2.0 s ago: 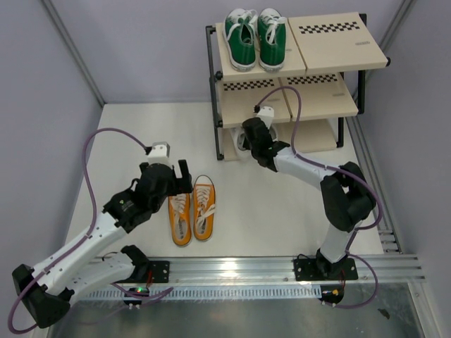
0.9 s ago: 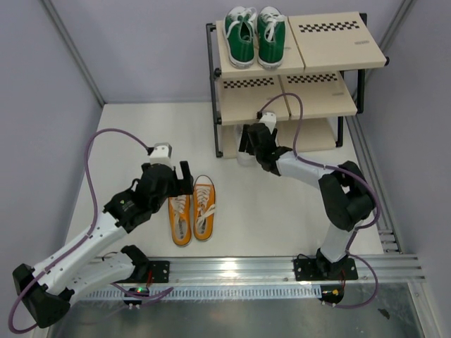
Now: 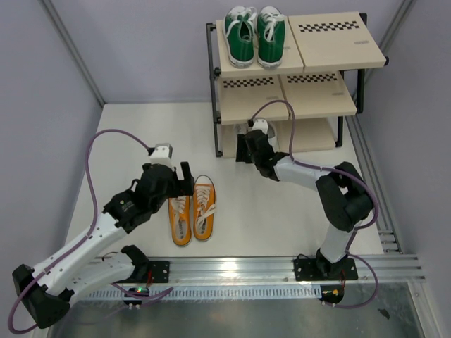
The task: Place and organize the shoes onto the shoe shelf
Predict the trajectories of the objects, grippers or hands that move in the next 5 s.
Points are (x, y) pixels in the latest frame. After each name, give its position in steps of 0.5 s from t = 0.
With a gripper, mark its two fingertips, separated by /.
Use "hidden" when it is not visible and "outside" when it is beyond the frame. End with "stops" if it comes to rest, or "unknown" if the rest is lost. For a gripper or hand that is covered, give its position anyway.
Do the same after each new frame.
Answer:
orange sneaker: (204, 208) (204, 208) (204, 208) (204, 208) (204, 208) (204, 208) (204, 208) (207, 208) (230, 201) (267, 164) (269, 129)
robot's left gripper: (168, 179)/(193, 178) (168, 179)/(193, 178) (168, 178)/(192, 178) (168, 178)/(192, 178) (161, 182)/(187, 179) (144, 192)/(169, 182) (142, 197)/(166, 187) stops
robot's right gripper: (239, 152)/(253, 151) (245, 148)/(255, 148) (247, 144)/(256, 143) (242, 142)/(260, 141) (228, 179)/(250, 176) (199, 224)/(219, 219) (204, 224)/(219, 221) (213, 218)/(216, 217) (241, 213)/(241, 213) (281, 180)/(281, 180) (287, 140)/(287, 140)

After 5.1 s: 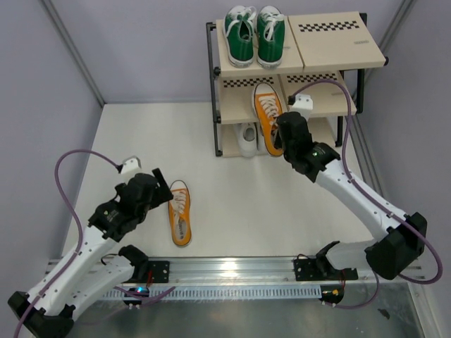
orange sneaker: (269, 118) (268, 103) (273, 94) (273, 89) (271, 90) (275, 94) (281, 96) (281, 96) (282, 95) (280, 94) (278, 94)
robot's right gripper: (284, 131)/(285, 131) (281, 114)/(282, 114) (286, 104)/(286, 104) (284, 98)/(284, 98) (276, 92)/(288, 96) (272, 106)/(297, 110) (265, 108)/(290, 109) (262, 115)/(286, 116) (266, 109)/(284, 109) (263, 109)/(276, 104) (257, 112)/(279, 105)

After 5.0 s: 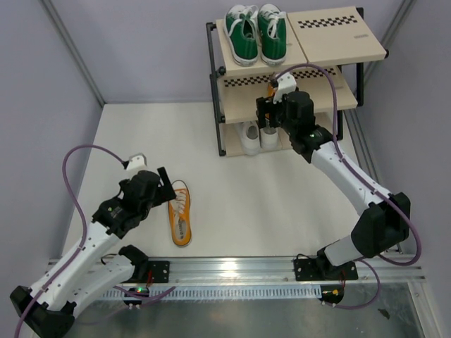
orange sneaker: (180, 213) (180, 213) (180, 213) (180, 213) (180, 213) (180, 213) (180, 213) (180, 213) (180, 213) (178, 215) (213, 191)
robot's left gripper: (146, 194)/(171, 186) (147, 193)/(172, 185) (147, 193)/(172, 185) (147, 193)/(172, 185) (147, 193)/(172, 185) (147, 193)/(172, 185) (139, 188)/(166, 180) (116, 193)/(141, 179) (112, 197)/(136, 181) stops
robot's right gripper: (258, 113)/(280, 106) (266, 117)/(290, 118) (268, 116)/(288, 116) (269, 115)/(287, 113) (265, 114)/(282, 111) (260, 117)/(283, 113) (265, 133)/(291, 130) (184, 214)/(209, 204) (180, 224)/(197, 218) (190, 221)/(191, 221) (226, 191)/(226, 191)

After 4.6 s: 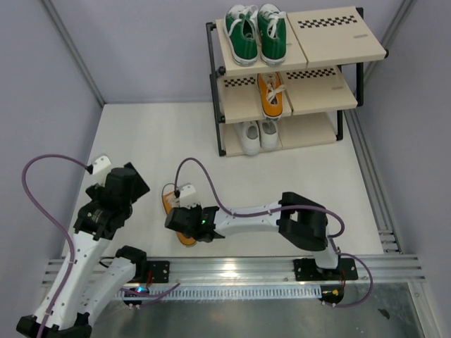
orange sneaker: (178, 215) (217, 185) (244, 147) (250, 110) (245, 102) (244, 96) stops
robot's right gripper: (192, 220)/(193, 219) (230, 185)/(230, 185) (258, 153)/(258, 153) (264, 116)/(264, 116) (258, 110)/(259, 110) (257, 104)/(257, 104) (256, 100)/(257, 100) (252, 95)/(259, 96) (242, 99)/(265, 101) (240, 116)/(264, 116) (243, 117)/(259, 116)

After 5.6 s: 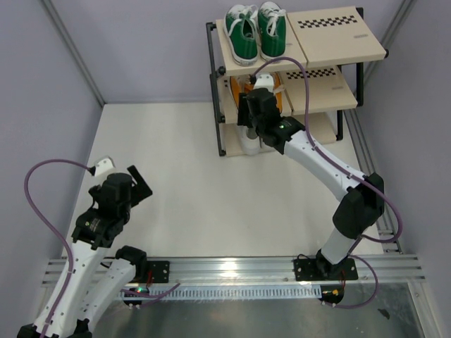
robot's left gripper: (119, 197)/(143, 183) (120, 196)/(144, 183) (121, 196)/(146, 183) (121, 196)/(146, 183) (122, 196)/(146, 183) (122, 196)/(147, 184) (122, 196)/(147, 184) (122, 196)/(147, 184) (133, 190)/(158, 180) (140, 168)/(166, 161) (140, 185)/(165, 179)
robot's right gripper: (242, 113)/(258, 112) (242, 119)/(265, 117) (269, 122)/(293, 122) (266, 121)/(289, 119) (265, 112)/(287, 111) (266, 107)/(282, 106) (264, 106)/(279, 105) (260, 107)/(281, 107) (273, 117)/(300, 117) (297, 156)/(324, 154) (292, 181)/(317, 177)

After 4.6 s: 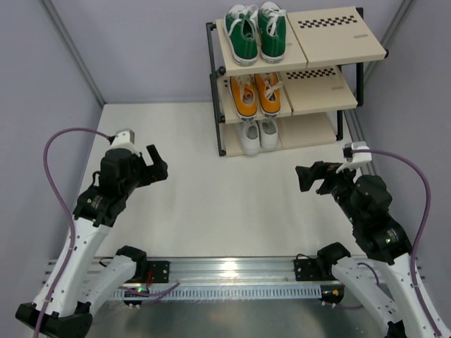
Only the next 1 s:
robot's left gripper: (140, 171)/(166, 164) (137, 187)/(162, 181) (135, 187)/(160, 180)
robot's right gripper: (297, 166)/(323, 163) (294, 180)/(317, 177) (289, 182)/(311, 181)

